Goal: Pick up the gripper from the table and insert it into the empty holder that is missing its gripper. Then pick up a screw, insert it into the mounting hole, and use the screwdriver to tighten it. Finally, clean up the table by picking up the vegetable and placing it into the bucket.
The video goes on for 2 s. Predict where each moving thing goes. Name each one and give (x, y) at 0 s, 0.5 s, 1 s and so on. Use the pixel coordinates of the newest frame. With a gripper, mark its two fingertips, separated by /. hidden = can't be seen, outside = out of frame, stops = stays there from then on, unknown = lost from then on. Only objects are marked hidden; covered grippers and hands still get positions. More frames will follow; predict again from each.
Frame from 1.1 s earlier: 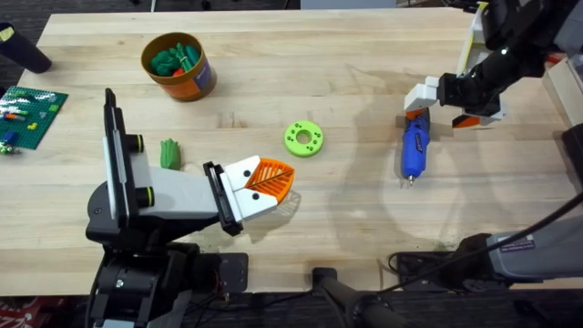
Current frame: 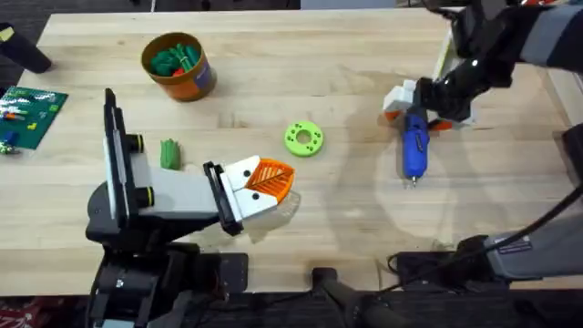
right gripper: (389, 120)/(430, 129) (388, 124)/(429, 131) (390, 126)/(428, 132) (398, 128)/(425, 132) (399, 130)/(424, 134)

